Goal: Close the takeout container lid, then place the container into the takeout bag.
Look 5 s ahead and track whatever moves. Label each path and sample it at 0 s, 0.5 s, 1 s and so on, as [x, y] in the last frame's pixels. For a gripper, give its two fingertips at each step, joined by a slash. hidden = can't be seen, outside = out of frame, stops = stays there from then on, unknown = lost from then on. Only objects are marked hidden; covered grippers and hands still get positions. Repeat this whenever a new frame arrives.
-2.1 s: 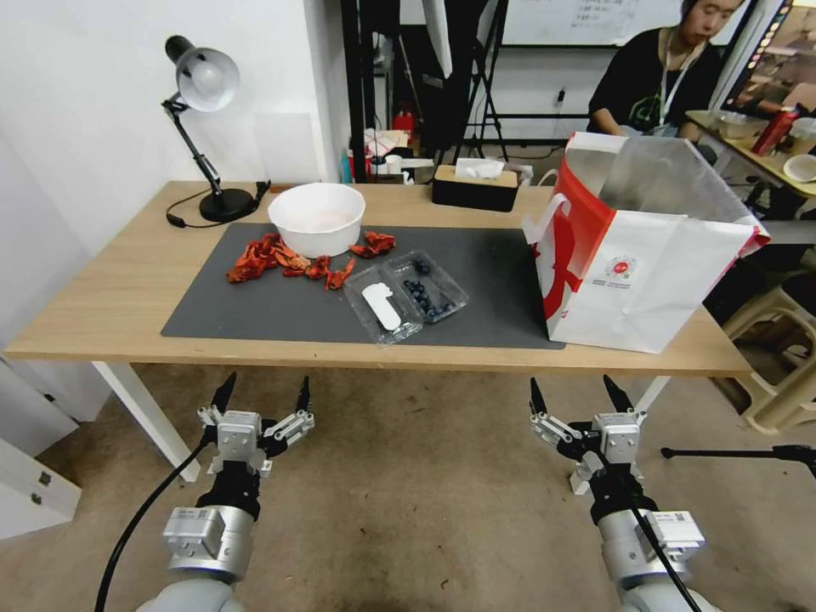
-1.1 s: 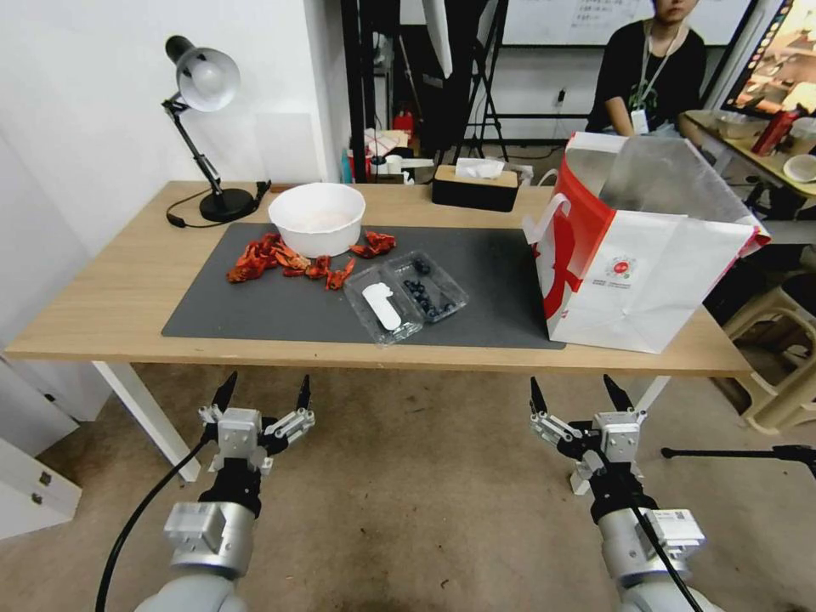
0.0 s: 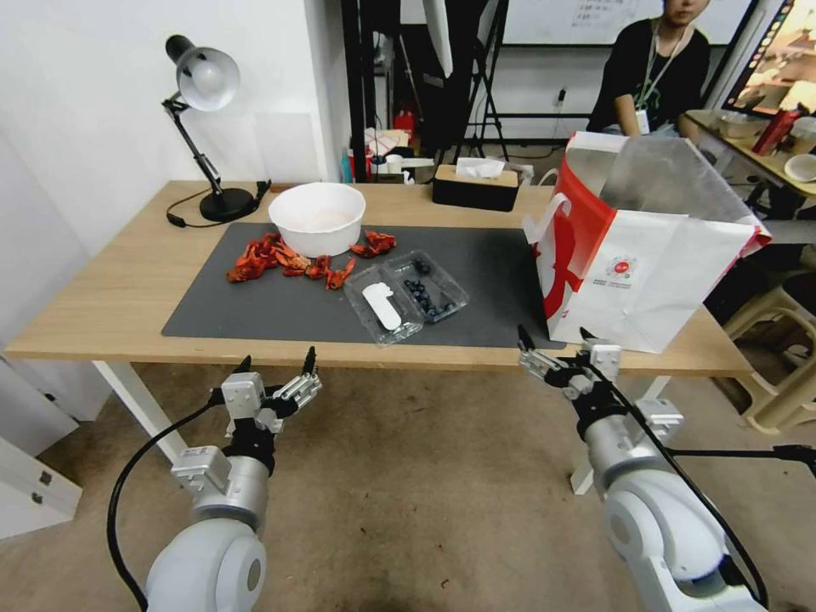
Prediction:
robot's left gripper: [253, 358]/[313, 349] [244, 359]/[305, 348] [234, 362]/[296, 351] [229, 362]/[290, 350] [231, 362]/[291, 349] [231, 361]/[291, 349] [231, 360]/[292, 348] [230, 361]/[291, 348] [229, 358]/[290, 347] [231, 360]/[292, 350] [288, 347]/[338, 333]
robot's right gripper: [579, 328]/[520, 326] [536, 300]/[483, 295] [503, 286]/[454, 281] [498, 292]/[449, 290] [506, 296]/[456, 294] [507, 307]/[457, 304] [506, 320]/[456, 316] [504, 280]/[450, 278] [547, 309]/[482, 321] [559, 362]/[492, 369] [562, 360]/[497, 365]

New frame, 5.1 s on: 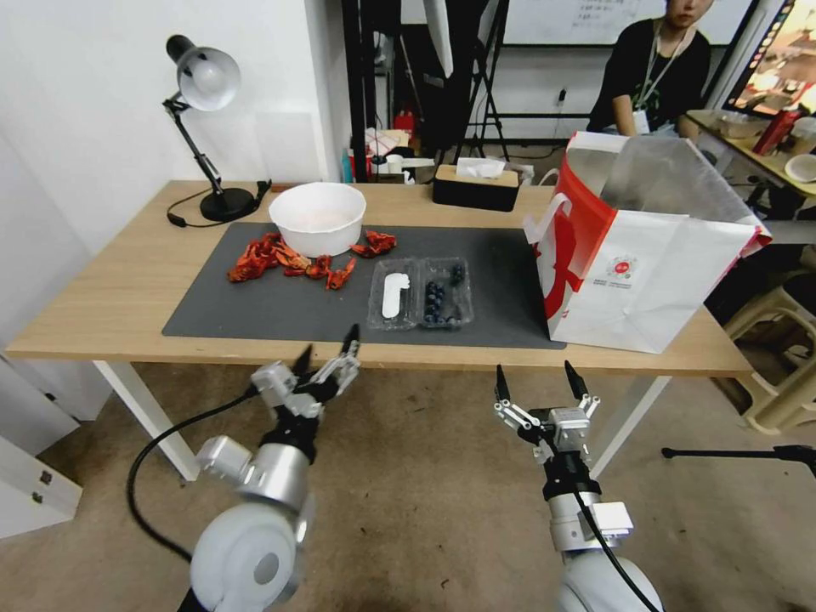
clear plastic clamshell container: [420, 293] [420, 293] [420, 293] [420, 293] [418, 290] [420, 286] [429, 285] [439, 286] stops
robot's left gripper: [321, 346]/[361, 326] [398, 348]/[413, 304] [408, 336]/[423, 291] [403, 334]/[418, 290] [397, 327]/[412, 284] [395, 308]/[423, 276] [399, 291]/[431, 264] [415, 285]/[440, 251] [422, 289]/[440, 254] [431, 275]/[437, 262] [436, 275]/[436, 275]
robot's right gripper: [565, 364]/[500, 368] [583, 378]/[517, 379] [595, 377]/[528, 377] [594, 373]/[527, 372] [597, 372]/[529, 371] [596, 373]/[529, 372] [597, 373]/[529, 372] [601, 375]/[533, 374] [601, 377]/[533, 375] stops

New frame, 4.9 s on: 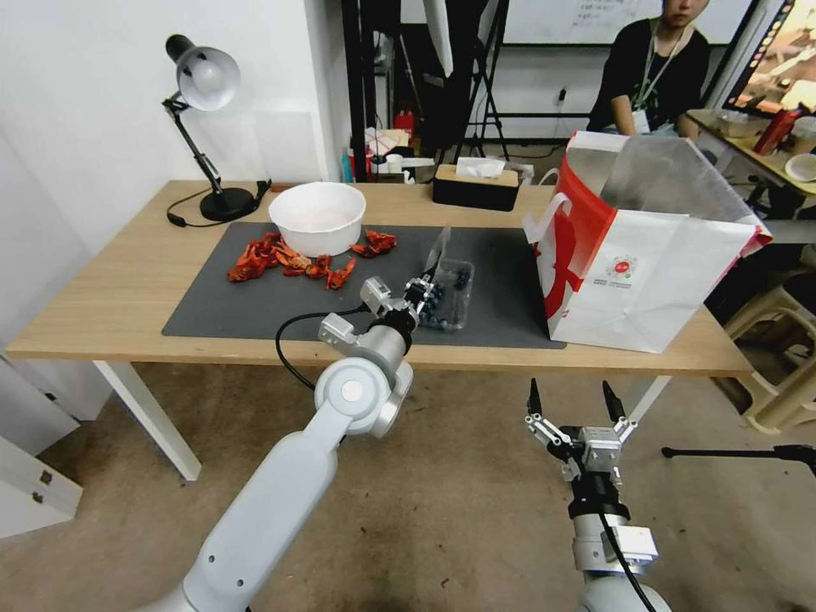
robot's left gripper: [435, 273]/[435, 273] [445, 286]/[445, 286] [445, 295]/[445, 295] [449, 299]/[450, 299] [449, 300]/[449, 300] [448, 303]/[448, 303] [446, 302]/[446, 302] [446, 303]/[446, 303] [445, 303]/[445, 303] [418, 286]/[428, 284] [352, 287]/[391, 291]
robot's right gripper: [602, 383]/[533, 381] [603, 381]/[534, 379] [604, 361]/[536, 357] [594, 339]/[534, 328] [551, 317]/[504, 299] [516, 300]/[476, 280] [492, 302]/[453, 282] [477, 303]/[448, 288] [463, 298]/[456, 295] [462, 298]/[462, 298] [463, 298]/[463, 298]

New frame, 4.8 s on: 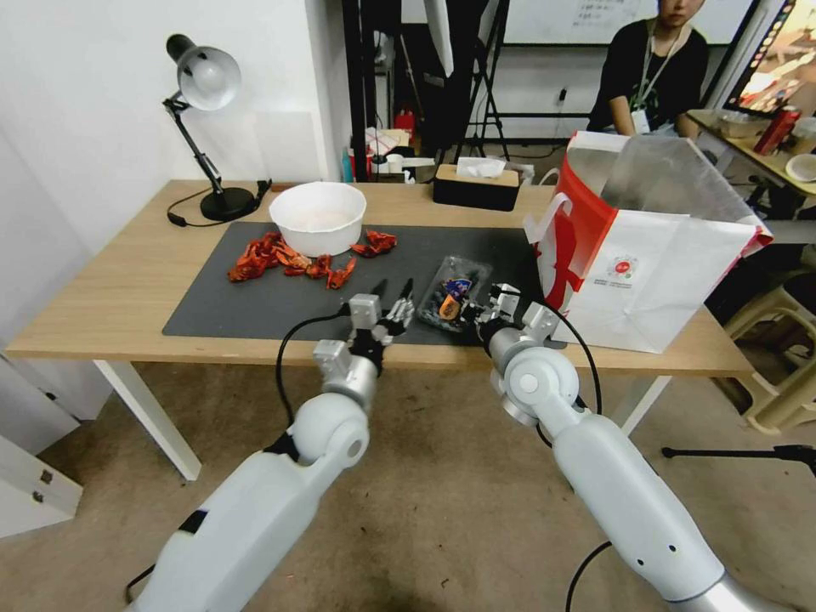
clear plastic clamshell container: [454, 295] [454, 293] [455, 292] [456, 270] [456, 233] [590, 94] [663, 142] hidden hidden hidden hidden
robot's left gripper: [386, 283]/[411, 283] [307, 302]/[361, 309] [251, 333]/[311, 336] [245, 355]/[305, 355] [244, 353]/[303, 353] [241, 352]/[301, 352] [243, 350]/[303, 350] stops
robot's right gripper: [463, 298]/[463, 298] [462, 296]/[462, 296] [464, 295]/[464, 295] [463, 292]/[463, 292] [473, 222]/[473, 222] [634, 88]/[634, 88] [687, 141]/[686, 140] [692, 180]/[670, 164] [695, 116]/[660, 79] [609, 213]/[541, 222] [618, 340]/[548, 340]

